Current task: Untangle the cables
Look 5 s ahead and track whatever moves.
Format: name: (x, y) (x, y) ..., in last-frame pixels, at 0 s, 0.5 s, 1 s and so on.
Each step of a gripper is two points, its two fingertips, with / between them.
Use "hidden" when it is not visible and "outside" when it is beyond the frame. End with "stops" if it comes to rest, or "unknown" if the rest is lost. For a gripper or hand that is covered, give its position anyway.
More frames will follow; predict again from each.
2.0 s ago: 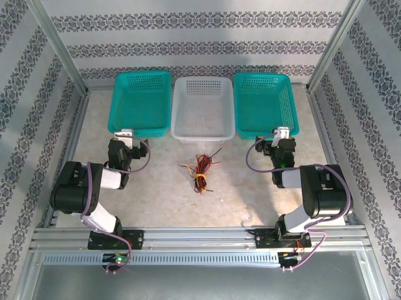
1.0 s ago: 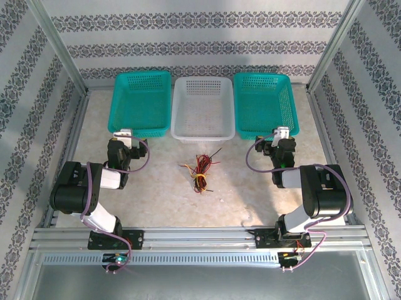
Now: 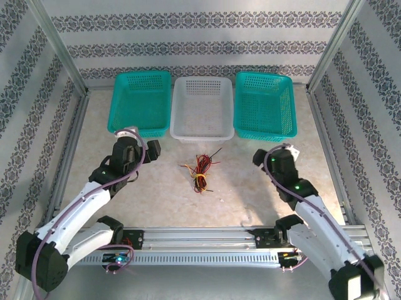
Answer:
tangled cable bundle: (201, 172) (201, 172) (201, 172) (201, 172) (201, 172) (201, 172) (201, 172) (202, 172) (200, 168) (193, 142) (187, 141)
yellow cable: (198, 176) (198, 176) (198, 176) (198, 176) (198, 176) (198, 176) (198, 176) (198, 176) (197, 169) (189, 146) (184, 146)
black cable: (203, 169) (203, 169) (203, 169) (203, 169) (203, 169) (203, 169) (203, 170) (203, 170) (201, 167) (194, 141) (188, 140)
red cable: (202, 170) (202, 170) (202, 170) (202, 170) (202, 170) (202, 170) (202, 170) (202, 171) (200, 167) (193, 141) (187, 140)
robot's left gripper: (134, 146)/(155, 142) (153, 147)/(165, 144) (188, 152)/(195, 151) (195, 139)/(203, 138) (190, 138)/(201, 137) (160, 144)/(180, 142) (157, 151)/(177, 148) (157, 156)/(176, 152) (160, 156)/(180, 152) (176, 138)/(188, 133) (167, 134)/(175, 124)
robot's right gripper: (261, 153)/(280, 164) (248, 150)/(255, 152) (256, 149)/(263, 152) (267, 144)/(275, 147) (273, 138)/(282, 142) (243, 142)/(262, 144) (203, 175)/(212, 175) (205, 173)/(212, 173) (208, 166)/(209, 166) (203, 138)/(203, 137) (199, 137)/(199, 137)

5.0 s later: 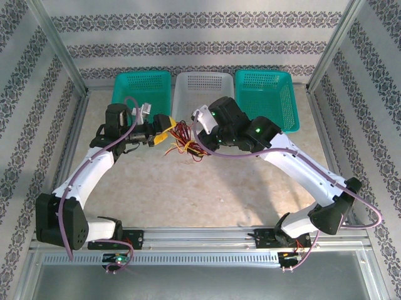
tangled cable bundle: (187, 141) (180, 142) (175, 143) (172, 137) (170, 133) (170, 134) (171, 133) (172, 127) (168, 118) (161, 105) (164, 116)
yellow cable: (184, 146) (177, 146) (170, 146) (171, 140) (171, 136) (171, 136) (172, 136) (173, 130) (170, 124) (166, 117) (170, 118)
black cable: (188, 140) (181, 141) (176, 141) (172, 134) (169, 130) (169, 131) (170, 130) (171, 124) (167, 114) (158, 102) (162, 113)
red cable: (187, 140) (180, 141) (175, 142) (172, 136) (170, 133) (171, 133) (172, 133) (173, 127) (169, 117) (161, 104) (164, 116)
robot's left gripper: (167, 134)/(175, 124) (170, 141)/(176, 130) (179, 138)/(180, 131) (177, 128)/(177, 126) (168, 122)/(169, 121) (167, 123)/(168, 121) (169, 124)/(170, 122) (172, 118)/(172, 116) (166, 96)/(166, 95) (153, 89)/(154, 88) (160, 109)/(161, 108)
robot's right gripper: (199, 137)/(199, 137) (190, 137)/(191, 137) (184, 138)/(184, 138) (182, 136)/(200, 123) (190, 118)/(203, 118) (184, 132)/(191, 132) (187, 130)/(187, 130) (189, 119)/(189, 119) (177, 128)/(177, 128) (179, 139)/(179, 139) (196, 103)/(196, 103)

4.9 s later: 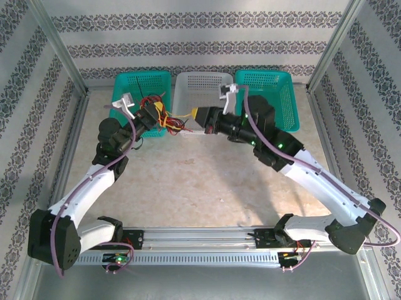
tangled cable bundle: (163, 115) (167, 121) (163, 113) (150, 99) (147, 107) (165, 124) (173, 140) (181, 156) (190, 172) (196, 172) (202, 171)
yellow cable: (169, 118) (175, 117) (171, 120) (163, 113) (172, 109) (201, 115) (213, 117) (226, 119) (238, 121) (225, 119) (213, 117)
black cable: (161, 112) (165, 117) (161, 109) (147, 96) (144, 103) (162, 121) (172, 137) (181, 154) (190, 171) (195, 170) (200, 169)
red cable: (164, 114) (168, 121) (164, 112) (151, 99) (147, 106) (165, 124) (174, 140) (183, 155) (191, 171) (197, 170) (204, 170)
robot's left gripper: (159, 104)/(160, 103) (166, 115)/(167, 115) (161, 98)/(160, 98) (142, 86)/(143, 85) (143, 99)/(144, 99) (161, 114)/(161, 114) (154, 124)/(154, 124) (166, 145)/(167, 144) (177, 159)/(193, 154) (160, 144)/(179, 146) (197, 120)/(208, 129)
robot's right gripper: (193, 111)/(194, 111) (211, 88)/(212, 88) (188, 124)/(188, 124) (175, 150)/(175, 150) (214, 95)/(214, 95) (258, 80)/(258, 80) (318, 92)/(319, 92) (337, 83)/(337, 83) (305, 69)/(305, 69) (280, 67)/(280, 68) (241, 72)/(241, 72)

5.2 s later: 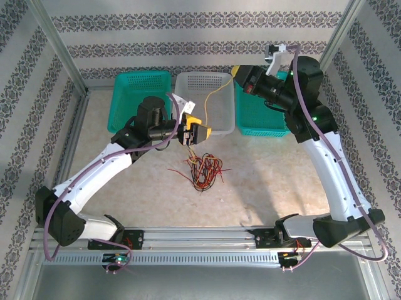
teal plastic basket: (140, 104) (140, 104) (140, 104) (140, 104) (141, 104) (145, 104) (149, 104) stops
tangled cable bundle: (204, 171) (204, 171) (204, 171) (204, 171) (204, 171) (204, 171) (204, 171) (204, 171) (204, 171) (204, 171) (197, 163)
yellow cable: (207, 116) (193, 102) (179, 92) (163, 97) (151, 102) (155, 103) (158, 105) (161, 105) stops
black cable: (202, 169) (202, 169) (202, 169) (202, 169) (202, 169) (202, 169) (202, 169) (202, 169) (202, 169) (202, 169) (197, 157)
red cable: (206, 169) (206, 169) (206, 169) (206, 169) (206, 169) (206, 169) (206, 169) (206, 169) (206, 169) (206, 169) (199, 163)
robot's left gripper: (201, 123)/(210, 130) (205, 130)/(205, 130) (169, 97)/(169, 97) (146, 86)/(146, 86) (157, 104)/(157, 104) (166, 107)/(166, 107) (161, 110)/(171, 108) (141, 95)/(161, 90) (139, 125)/(151, 121) (140, 153)/(152, 148) (143, 149)/(154, 144)
robot's right gripper: (233, 70)/(233, 70) (230, 65)/(231, 65) (250, 87)/(257, 94) (237, 129)/(243, 134) (237, 131)/(244, 135) (245, 134)/(251, 139) (248, 134)/(255, 139) (216, 156)/(235, 158) (194, 168)/(204, 167) (186, 177)/(192, 176) (190, 177)/(191, 177)

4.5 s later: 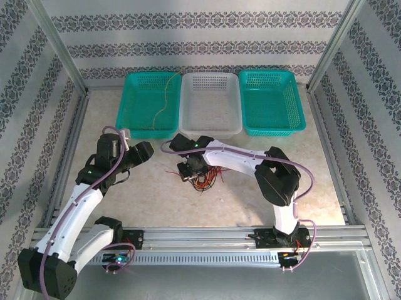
tangled cable bundle: (204, 171) (197, 163) (190, 155) (203, 157) (204, 166) (202, 161) (208, 162) (214, 162) stops
black cable: (202, 169) (197, 157) (193, 145) (202, 138) (204, 131) (197, 112) (210, 107) (223, 101) (240, 102) (258, 106) (259, 105)
red cable: (206, 169) (199, 163) (192, 156) (204, 154) (204, 163) (201, 157) (208, 158) (215, 160) stops
robot's left gripper: (141, 153)/(152, 148) (143, 149)/(154, 144) (160, 135)/(167, 134) (193, 130)/(201, 135) (201, 122)/(201, 122) (192, 98)/(192, 98) (189, 84)/(189, 84) (168, 96)/(181, 90) (161, 125)/(180, 119) (162, 137)/(182, 134) (164, 138)/(181, 136)
robot's right gripper: (186, 177)/(192, 176) (190, 177)/(191, 177) (198, 129)/(198, 129) (201, 104)/(201, 104) (199, 98)/(200, 98) (204, 120)/(217, 123) (196, 121)/(202, 121) (218, 99)/(219, 99) (269, 75)/(269, 75) (267, 87)/(276, 92) (229, 150)/(238, 150)

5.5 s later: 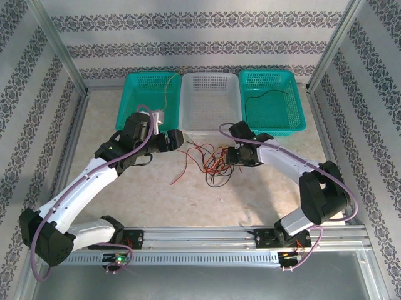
tangled cable bundle: (215, 163) (215, 163) (210, 164) (204, 174) (207, 176) (211, 177) stops
red cable: (217, 160) (217, 160) (213, 158) (204, 151) (210, 116) (216, 81) (221, 64) (213, 88) (207, 111) stops
robot's left gripper: (167, 138)/(182, 137) (169, 139)/(183, 138) (171, 141)/(187, 139) (182, 140)/(197, 139) (191, 134)/(202, 136) (192, 134)/(203, 135) (167, 141)/(183, 139) (166, 149)/(182, 146) (166, 153)/(181, 150) (175, 160)/(186, 158) (178, 161)/(188, 159)
robot's right gripper: (230, 160)/(238, 161) (232, 157)/(237, 157) (223, 153)/(223, 153) (204, 132)/(204, 132) (210, 95)/(211, 95) (232, 44)/(232, 44) (235, 25)/(235, 25) (224, 61)/(230, 64) (217, 103)/(227, 104) (225, 168)/(236, 169) (224, 168)/(232, 169)

